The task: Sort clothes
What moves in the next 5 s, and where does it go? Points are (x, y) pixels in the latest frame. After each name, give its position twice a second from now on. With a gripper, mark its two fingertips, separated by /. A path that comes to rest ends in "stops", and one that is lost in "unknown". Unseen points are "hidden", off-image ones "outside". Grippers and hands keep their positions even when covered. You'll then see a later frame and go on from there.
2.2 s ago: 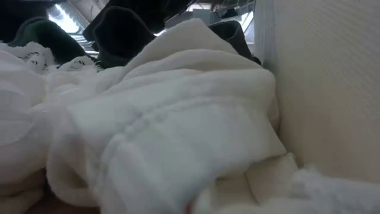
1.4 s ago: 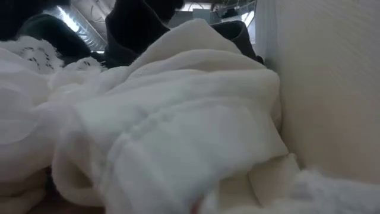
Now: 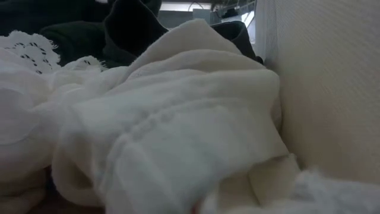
dark green garment: (80, 52) (80, 52) (91, 45) (102, 37) (113, 30) (229, 18) (253, 30) hidden (243, 20) (255, 43) hidden
right gripper: (98, 30)/(110, 42) (98, 27)/(110, 39) (115, 19)/(127, 30) (132, 11)/(143, 21) (148, 3)/(160, 12) outside outside outside outside outside outside

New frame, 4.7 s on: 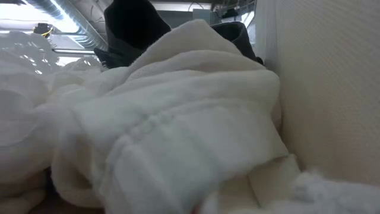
left gripper: outside outside outside outside outside (110, 12)/(96, 15) (98, 40)/(88, 51) (88, 59)/(72, 67) (81, 62)/(64, 68) (74, 62)/(58, 68) (67, 62)/(52, 68)
right gripper: outside outside outside outside outside outside (204, 6)/(205, 21) (175, 20)/(181, 34) (167, 30)/(176, 42) (165, 38)/(177, 49) (164, 46)/(178, 55)

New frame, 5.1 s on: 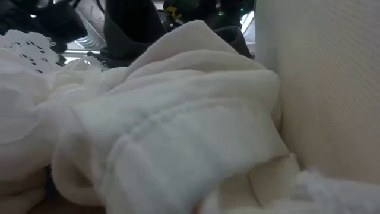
dark grey garment: (165, 49) (155, 51) (145, 53) (135, 55) (125, 54) (134, 46) (139, 40) (155, 30) (191, 25) (229, 19) (236, 31)
left gripper: (65, 62)/(50, 68) (79, 63)/(64, 69) (93, 65)/(78, 70) (105, 65)/(90, 71) (108, 65)/(96, 71) (121, 51)/(112, 61) (113, 42)/(113, 55) (106, 42)/(110, 55) stops
right gripper: (163, 48)/(178, 56) (159, 49)/(174, 58) (155, 50)/(170, 59) (149, 51)/(164, 59) (138, 51)/(153, 59) (132, 36)/(145, 47) (143, 14)/(155, 24) outside outside outside outside

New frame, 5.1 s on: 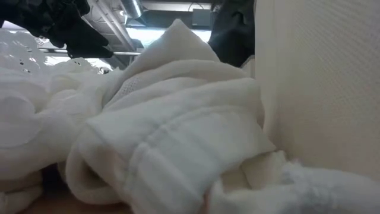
dark grey garment: (236, 34) (245, 46) (246, 61) (251, 65) stops
left gripper: (108, 42)/(113, 55) (109, 42)/(113, 55) (109, 45)/(113, 56) (109, 45)/(113, 57) (109, 46)/(113, 58) (109, 47)/(113, 59) (109, 47)/(113, 59) (110, 46)/(113, 58) (111, 41)/(114, 53) (89, 22)/(89, 41) (44, 37)/(34, 56)
right gripper: outside outside outside outside outside outside outside outside (237, 2)/(249, 12) (203, 4)/(209, 18) (187, 8)/(187, 20)

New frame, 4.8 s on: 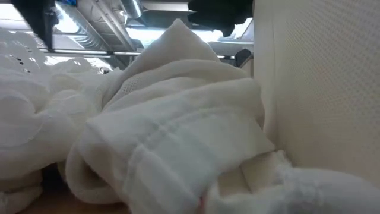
teal garment: hidden hidden hidden hidden hidden (52, 33) (61, 30) (56, 31) (54, 33) (58, 34) (100, 32)
left gripper: (58, 23)/(50, 51) (24, 59)/(9, 62) (35, 71)/(18, 72) (46, 76)/(29, 76) (53, 74)/(36, 74) outside outside outside outside outside outside
right gripper: (189, 6)/(189, 18) (184, 11)/(185, 23) (184, 11)/(184, 22) (184, 10)/(184, 22) (185, 6)/(183, 16) (186, 4)/(187, 11) (174, 8)/(182, 14) (138, 5)/(148, 11) (126, 8)/(136, 17) outside outside

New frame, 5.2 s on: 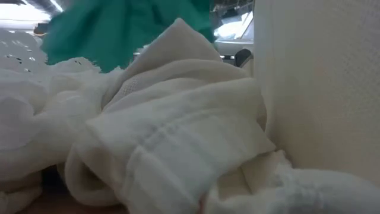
teal garment: (126, 31) (198, 31) (233, 36) (243, 44) (253, 52) hidden hidden (256, 55) (255, 56) hidden hidden

